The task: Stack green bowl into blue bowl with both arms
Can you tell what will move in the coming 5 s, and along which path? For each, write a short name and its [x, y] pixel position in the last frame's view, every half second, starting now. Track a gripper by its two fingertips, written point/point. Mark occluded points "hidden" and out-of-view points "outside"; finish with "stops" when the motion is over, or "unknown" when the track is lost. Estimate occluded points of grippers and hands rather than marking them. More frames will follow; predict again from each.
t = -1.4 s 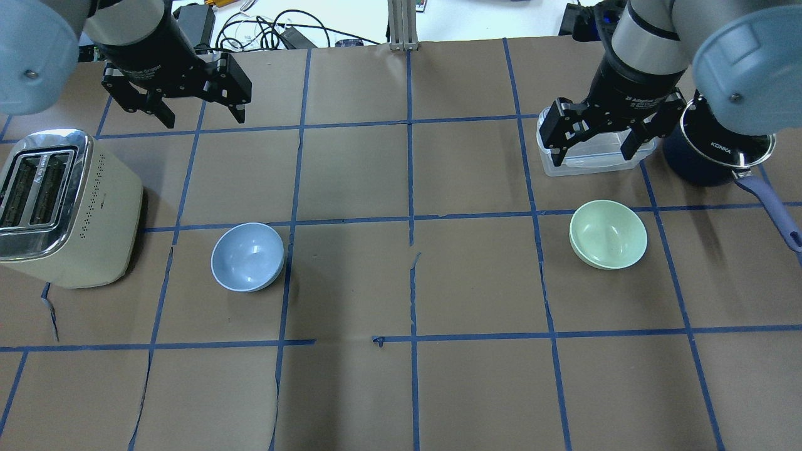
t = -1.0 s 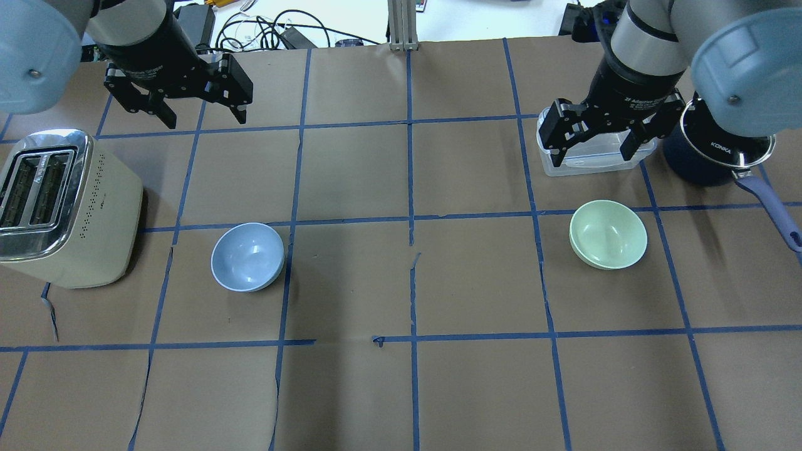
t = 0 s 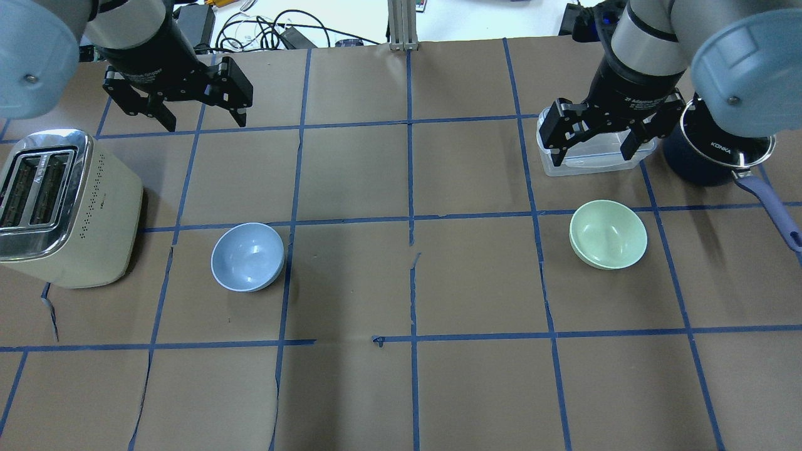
blue bowl: [247, 257] [247, 257] [247, 257] [247, 257] [247, 257] [247, 257] [254, 254] [295, 236] [355, 210] [407, 190] [410, 189]
robot's left gripper: [174, 130]/[239, 126] [174, 130]/[240, 127] [170, 141]/[234, 140] [145, 188]/[200, 186] [170, 235]/[218, 233] [200, 258]/[241, 253] [222, 260]/[230, 259] [249, 239]/[250, 238] [332, 215]/[334, 215] [378, 207]/[380, 206] [383, 202]/[385, 201]
robot's right gripper: [557, 160]/[621, 155] [558, 160]/[622, 156] [558, 161]/[622, 156] [561, 169]/[624, 165] [560, 194]/[620, 191] [545, 207]/[597, 202] [550, 235]/[595, 219] [556, 251]/[600, 235] [561, 262]/[603, 245] [562, 260]/[600, 244] [572, 256]/[589, 249]

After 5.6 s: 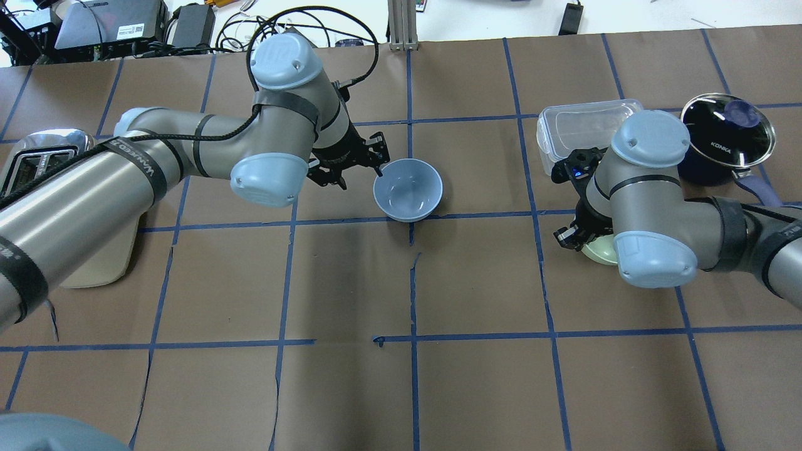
green bowl: [610, 231] [580, 209] [552, 180] [480, 178] [440, 180] [410, 182] stops
robot's left gripper: [347, 186]/[377, 175] [245, 140]/[290, 137] [177, 125]/[241, 126] [185, 126]/[248, 125] stops
robot's right gripper: [576, 246]/[579, 245] [543, 218]/[546, 217] [492, 175]/[495, 175] [429, 171]/[432, 171] [397, 177]/[400, 178] [376, 175]/[379, 175] [372, 175]/[386, 179] [382, 153]/[426, 160] [445, 122]/[498, 126] [531, 124]/[592, 124] [565, 142]/[631, 143]

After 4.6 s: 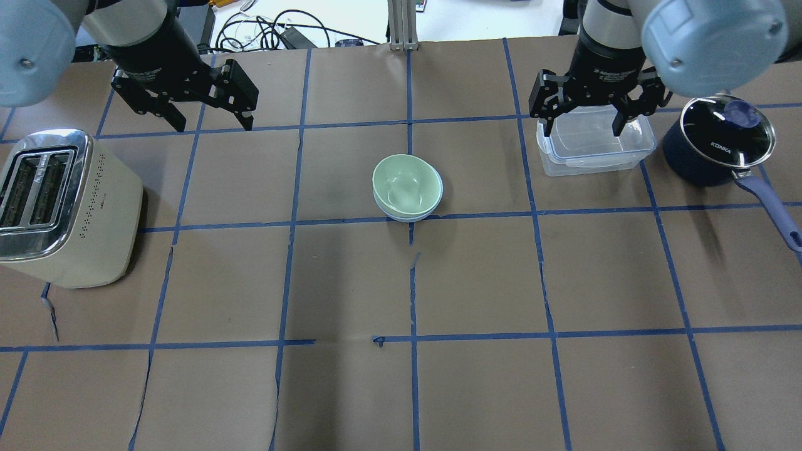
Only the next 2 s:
robot's right gripper: [546, 131]/[610, 131] [566, 144]/[633, 145] [564, 150]/[631, 153] stops

